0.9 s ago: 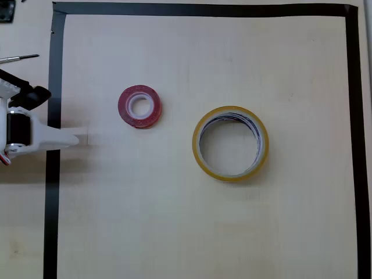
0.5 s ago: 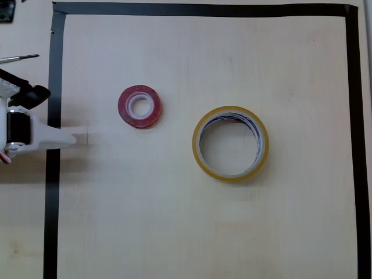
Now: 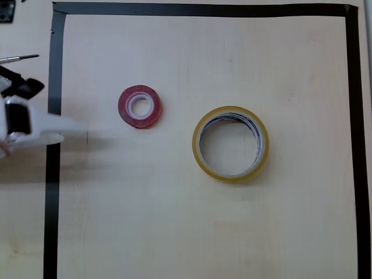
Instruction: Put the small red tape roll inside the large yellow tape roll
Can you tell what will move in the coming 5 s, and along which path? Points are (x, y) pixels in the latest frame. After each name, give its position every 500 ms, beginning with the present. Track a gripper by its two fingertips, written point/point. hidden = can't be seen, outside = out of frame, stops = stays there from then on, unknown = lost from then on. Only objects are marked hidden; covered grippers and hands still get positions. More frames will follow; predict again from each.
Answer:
small red tape roll: (140, 106) (140, 106) (140, 106) (140, 106) (133, 106) (146, 111) (195, 126) (233, 138) (229, 141) (225, 145) (221, 148)
gripper: (66, 137)/(78, 133) (102, 102)/(119, 90) (125, 113)/(141, 102) (117, 121)/(132, 111) (112, 119)/(119, 114) (108, 122)/(114, 118) (184, 140)/(191, 137) (220, 149)/(227, 147) (219, 146)/(235, 142) (169, 116)/(169, 116) (82, 149)/(82, 149)

